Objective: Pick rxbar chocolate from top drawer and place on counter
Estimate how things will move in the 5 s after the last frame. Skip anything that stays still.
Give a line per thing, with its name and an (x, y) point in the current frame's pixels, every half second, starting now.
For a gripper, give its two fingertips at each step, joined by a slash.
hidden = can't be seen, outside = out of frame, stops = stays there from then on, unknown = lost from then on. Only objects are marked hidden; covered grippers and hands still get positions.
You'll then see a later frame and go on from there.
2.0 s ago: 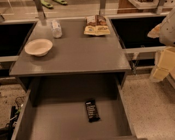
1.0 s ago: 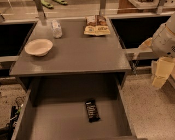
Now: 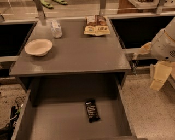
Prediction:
robot gripper with yellow fingers: (138, 52)/(153, 89) (131, 59)/(144, 101) (126, 65)/(139, 109) (124, 69)/(138, 115) (117, 78)/(129, 124) (105, 87)/(117, 129) (101, 89)/(113, 131) (99, 89)/(109, 128) (94, 89)/(103, 127) (89, 90)/(98, 127) (90, 91)/(97, 127)

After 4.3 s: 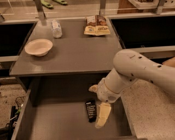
robot gripper with yellow fingers: (89, 89)/(98, 127) (89, 90)/(97, 127) (90, 91)/(96, 128) (88, 93)/(94, 128) (87, 94)/(93, 129) (88, 94)/(94, 128) (89, 94)/(93, 126) (88, 94)/(93, 126) (87, 96)/(92, 129) (88, 97)/(93, 129) (88, 98)/(94, 129)

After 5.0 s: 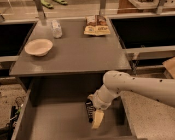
black rxbar chocolate bar: (92, 111) (92, 111) (92, 111) (92, 110) (92, 110) (92, 110) (94, 112) (95, 114) (97, 109) (100, 103) (103, 96)
robot gripper with yellow fingers: (88, 98)/(94, 129) (87, 99)/(92, 127) (86, 100)/(90, 124) (85, 101)/(88, 120) (85, 102)/(87, 117) (85, 103)/(87, 117) (87, 105)/(88, 113) (87, 107)/(88, 110) (89, 102)/(90, 105) (92, 96)/(93, 98) (95, 89)/(96, 91)

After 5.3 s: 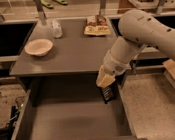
black rxbar chocolate bar: (106, 91) (106, 85) (107, 75) (107, 62) (105, 57) (103, 55) (100, 51) (97, 53) (93, 56) (92, 56) (91, 57)
robot gripper with yellow fingers: (97, 83)/(99, 86) (98, 77)/(99, 80) (97, 67)/(99, 70) (98, 54)/(100, 57) (97, 48)/(99, 51) (96, 47)/(97, 49) (93, 44)/(95, 46) (88, 47)/(90, 48) (84, 51)/(85, 52) (82, 52)/(84, 53) (81, 53)/(83, 54)

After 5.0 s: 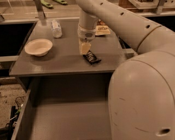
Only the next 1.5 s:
robot gripper with yellow fingers: (81, 53)/(83, 54) (81, 52)/(83, 55) (80, 46)/(85, 59) (78, 40)/(88, 62)

